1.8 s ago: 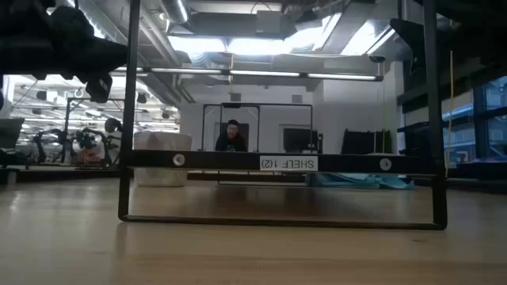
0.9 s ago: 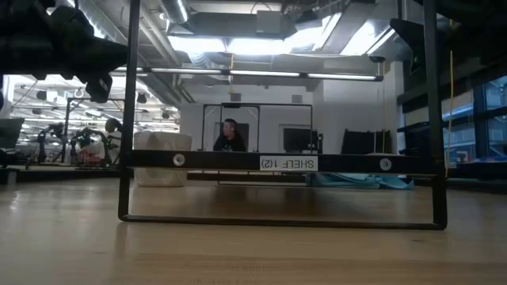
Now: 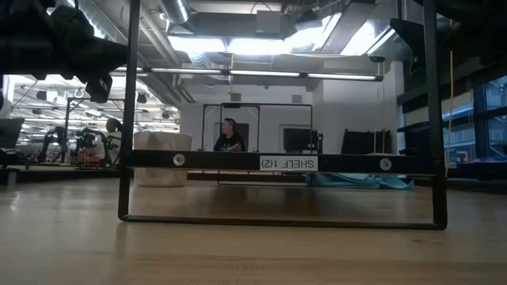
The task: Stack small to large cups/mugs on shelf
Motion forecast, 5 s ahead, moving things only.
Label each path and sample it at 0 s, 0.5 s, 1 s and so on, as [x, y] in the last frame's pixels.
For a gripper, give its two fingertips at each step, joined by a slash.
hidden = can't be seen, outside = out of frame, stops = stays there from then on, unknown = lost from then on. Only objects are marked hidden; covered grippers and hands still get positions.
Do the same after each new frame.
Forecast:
robot's right gripper: outside/[389, 21] outside/[391, 15] outside outside outside outside outside outside outside outside outside

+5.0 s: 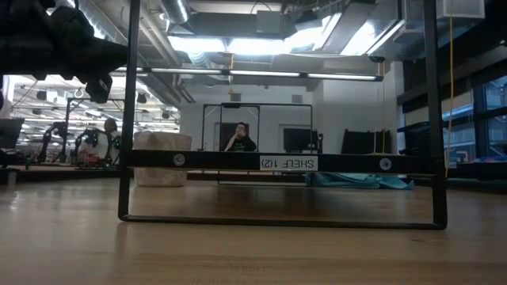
robot's right gripper: outside outside outside outside outside outside outside outside outside [391, 91]/[393, 92] [338, 97]/[338, 98]

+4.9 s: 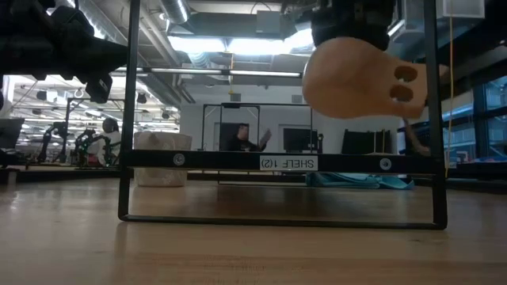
wooden cup with two-hole handle: [365, 80] [329, 95] [293, 110] [279, 125] [274, 135] [272, 139] [275, 142] stops
robot's left gripper: [132, 57]/[130, 53] [132, 57]/[130, 53] [132, 57]/[130, 53] [132, 57]/[130, 53] [132, 57]/[130, 53] [132, 57]/[130, 53] [133, 57]/[130, 53] [133, 57]/[130, 53] [133, 57]/[130, 53] [133, 50]/[130, 46] [125, 2]/outside
robot's right gripper: [344, 93]/[344, 95] [290, 98]/[290, 99] [264, 106]/[264, 106] [263, 115]/[263, 115] [266, 131]/[266, 131] [263, 137]/[263, 136] [259, 139]/[261, 136] [247, 106]/[250, 105] [209, 49]/[215, 59] [180, 6]/[187, 24] [178, 3]/[186, 22]

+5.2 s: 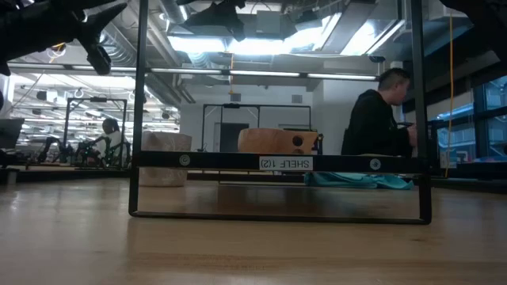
robot's right gripper: [178, 5]/[186, 23] outside/[179, 12] outside/[176, 7] outside/[176, 5] outside/[179, 7] outside/[178, 5] stops

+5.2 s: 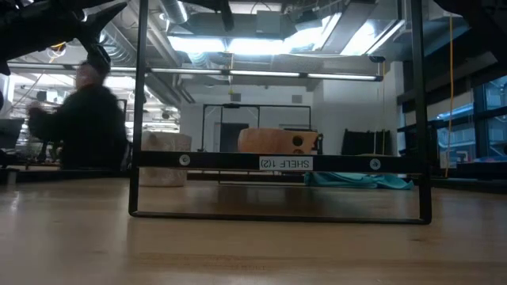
robot's left gripper: [125, 2]/outside [126, 2]/outside [126, 2]/outside [126, 2]/outside [126, 2]/outside [126, 2]/outside outside [127, 3]/outside outside [125, 16]/[124, 11] [134, 10]/[133, 6]
robot's right gripper: outside outside outside outside outside outside outside outside outside outside outside/[201, 11]

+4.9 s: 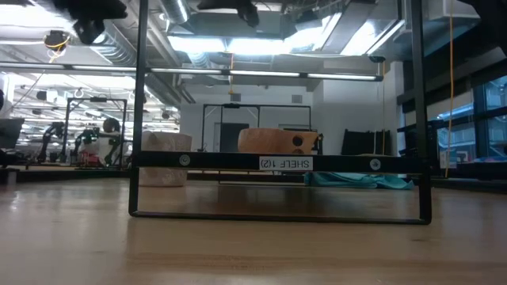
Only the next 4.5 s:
robot's left gripper: [128, 16]/[127, 11] [127, 39]/[126, 36] [136, 34]/[136, 31] [139, 31]/[139, 28] [140, 32]/[139, 29] [139, 32]/[139, 29] [139, 33]/[139, 29] [139, 33]/[139, 29] [125, 53]/[125, 50] [129, 89]/[126, 90]
robot's right gripper: outside/[197, 5] [212, 21]/[222, 36] [202, 7]/[212, 25] [202, 7]/[211, 24] [202, 7]/[211, 25] [201, 6]/[211, 24] [200, 5]/[211, 22] stops

